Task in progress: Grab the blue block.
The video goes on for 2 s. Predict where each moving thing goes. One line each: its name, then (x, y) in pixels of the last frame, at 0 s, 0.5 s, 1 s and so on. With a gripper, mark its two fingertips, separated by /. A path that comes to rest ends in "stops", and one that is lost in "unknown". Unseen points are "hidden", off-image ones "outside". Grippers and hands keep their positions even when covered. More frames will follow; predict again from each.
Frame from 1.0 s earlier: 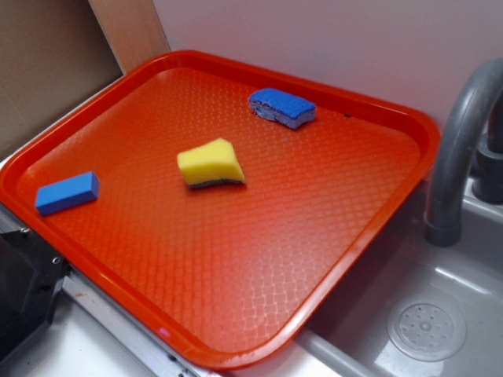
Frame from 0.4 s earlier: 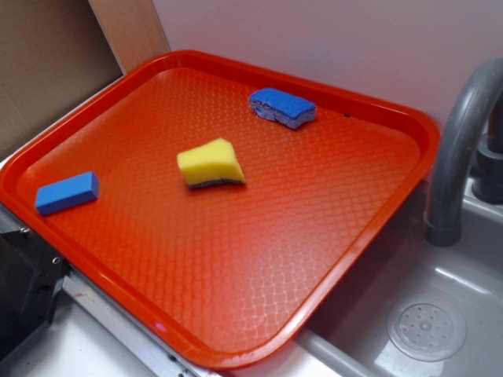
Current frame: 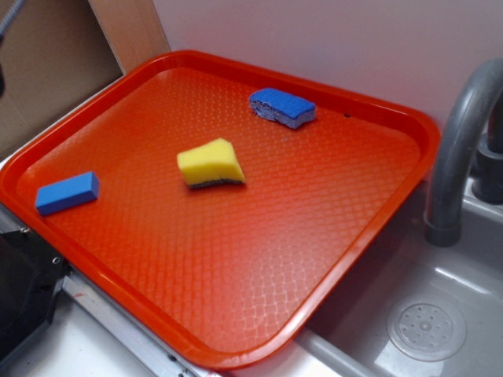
robot's right gripper: (5, 51)/(15, 80) (44, 98)/(45, 128) (61, 130)/(63, 162) (76, 159)/(75, 190) (79, 176)/(81, 205)

